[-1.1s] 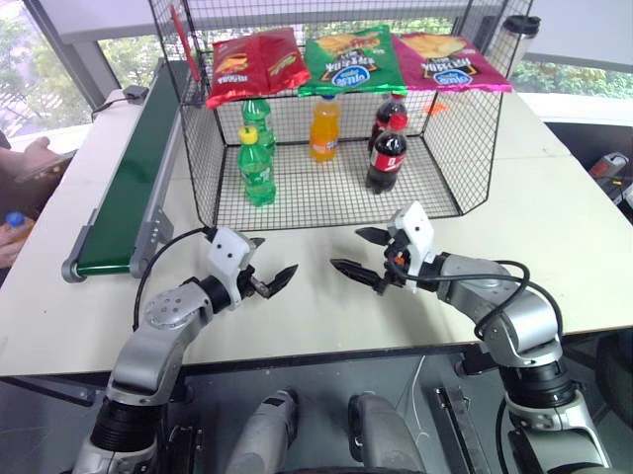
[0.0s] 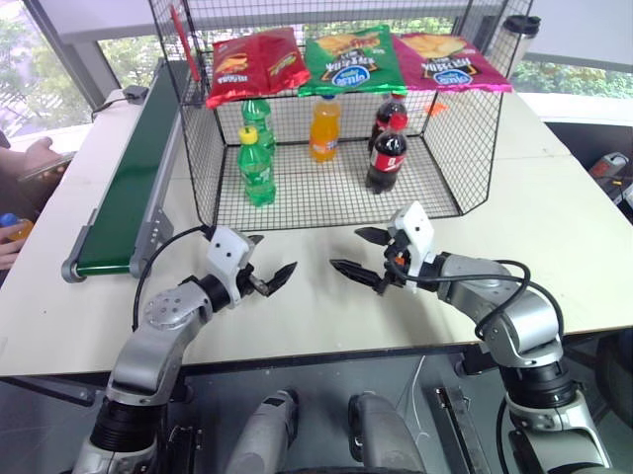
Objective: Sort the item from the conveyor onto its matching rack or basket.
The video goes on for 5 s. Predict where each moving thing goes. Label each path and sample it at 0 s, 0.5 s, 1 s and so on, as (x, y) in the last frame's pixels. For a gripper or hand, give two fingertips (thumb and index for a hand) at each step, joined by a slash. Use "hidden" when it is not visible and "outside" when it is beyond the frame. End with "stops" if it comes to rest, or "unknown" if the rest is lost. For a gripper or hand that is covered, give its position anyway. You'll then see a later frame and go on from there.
orange soda bottle with blue cap: (17, 230) (71, 161) (139, 76) (146, 75) (135, 96) (119, 124) (99, 161) (80, 196) (90, 198) (203, 207) (297, 240)
left gripper: (264, 236)/(298, 262) (251, 228)/(287, 251) (235, 218)/(275, 237) (187, 221)/(234, 234) (121, 235)/(174, 242) (78, 237)/(133, 242) (69, 229)/(125, 231) (67, 221)/(123, 222) (91, 212)/(145, 210) (199, 218)/(242, 232) (289, 246)/(318, 273)
right gripper: (354, 231)/(329, 260) (349, 228)/(325, 259) (343, 223)/(320, 258) (332, 229)/(316, 272) (324, 235)/(313, 284) (319, 240)/(311, 292) (319, 242)/(311, 295) (321, 244)/(313, 296) (321, 242)/(312, 295) (320, 234)/(309, 285) (323, 218)/(307, 266)
human hand on the left: (24, 224)/(26, 241) (74, 145)/(80, 161) (137, 48)/(147, 63) (81, 117)/(92, 133) (18, 259)/(14, 270) outside outside (8, 262)/(4, 275) stops

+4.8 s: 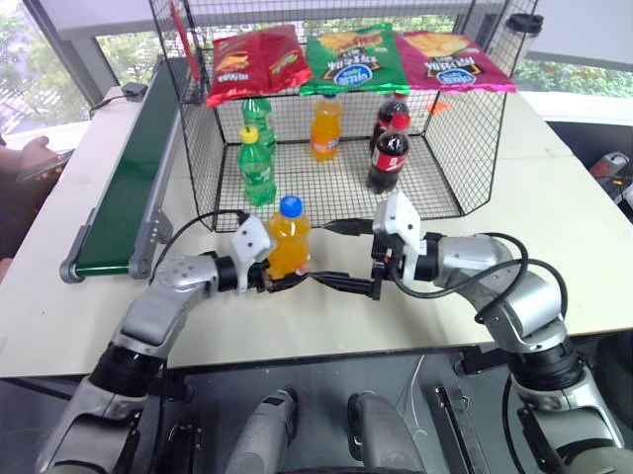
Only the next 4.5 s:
orange soda bottle with blue cap: (288, 240) (312, 240) (316, 241) (317, 240) (317, 239) (316, 216) (321, 180) (328, 170) stops
left gripper: (280, 247)/(309, 275) (302, 246)/(331, 272) (306, 247)/(336, 273) (307, 246)/(338, 272) (304, 240)/(336, 274) (271, 227)/(303, 260) (244, 217)/(277, 243) (242, 215)/(277, 238) stops
right gripper: (321, 225)/(307, 274) (326, 208)/(308, 256) (326, 208)/(305, 252) (325, 212)/(305, 248) (326, 214)/(306, 245) (328, 194)/(306, 220) (335, 163)/(312, 181) (341, 156)/(317, 171) (345, 154)/(315, 172) (351, 150)/(315, 172)

